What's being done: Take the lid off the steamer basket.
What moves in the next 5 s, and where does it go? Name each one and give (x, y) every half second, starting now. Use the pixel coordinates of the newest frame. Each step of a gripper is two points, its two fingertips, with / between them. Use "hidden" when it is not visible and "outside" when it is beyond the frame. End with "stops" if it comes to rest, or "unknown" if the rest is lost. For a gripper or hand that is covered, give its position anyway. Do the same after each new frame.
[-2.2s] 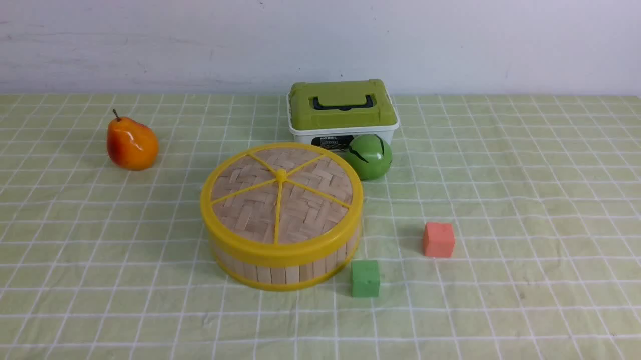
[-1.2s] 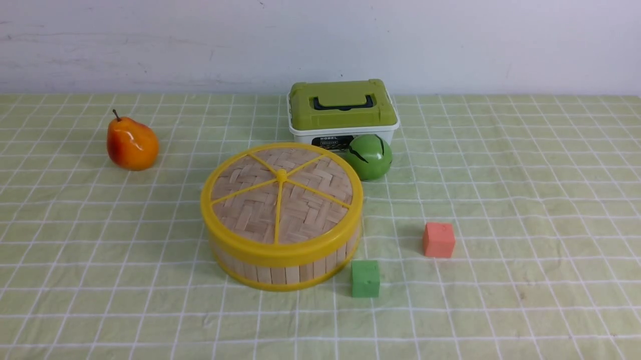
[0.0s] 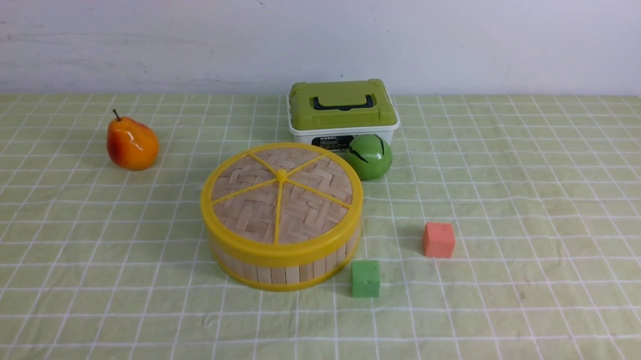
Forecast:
yellow-rimmed woven bamboo lid: (281, 200) (281, 200) (281, 200) (281, 200) (281, 200) (274, 194) (265, 186) (256, 178) (164, 146) (88, 193) (112, 230)
robot's left gripper: outside outside outside (142, 138)/(142, 138) (251, 135)/(257, 135) (274, 165)/(305, 176) (278, 175)/(286, 178) (270, 165)/(278, 169) (148, 51)/(159, 53) (78, 199)/(89, 198) (106, 212)/(115, 211)

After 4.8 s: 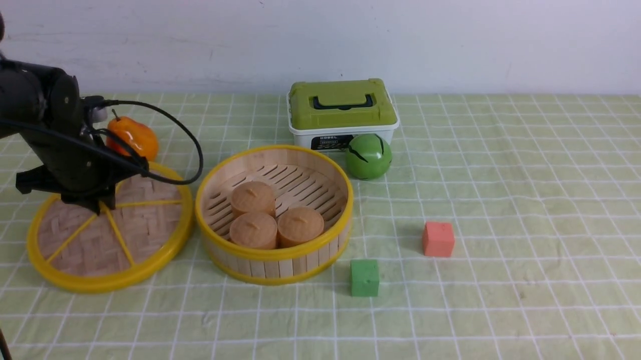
robot's left gripper: (100, 205)/(110, 204) (99, 213)/(126, 208) (5, 53)/(20, 49) outside outside outside outside outside outside stops

